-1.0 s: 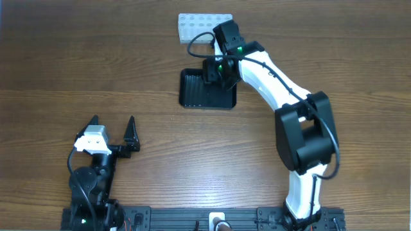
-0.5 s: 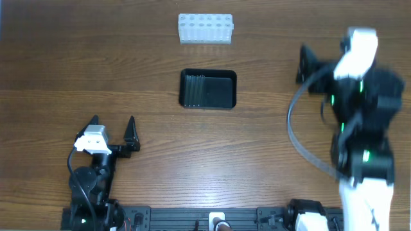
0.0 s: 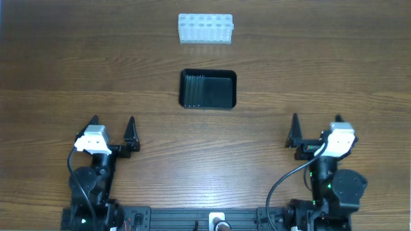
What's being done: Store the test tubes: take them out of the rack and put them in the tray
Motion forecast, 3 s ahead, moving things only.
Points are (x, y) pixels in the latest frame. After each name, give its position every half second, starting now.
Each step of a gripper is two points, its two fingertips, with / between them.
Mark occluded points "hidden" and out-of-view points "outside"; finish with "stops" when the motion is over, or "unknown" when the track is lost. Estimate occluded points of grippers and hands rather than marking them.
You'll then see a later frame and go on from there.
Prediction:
robot's right gripper: (298, 113)/(337, 114) (275, 123)/(309, 122) (284, 117)/(320, 117) stops

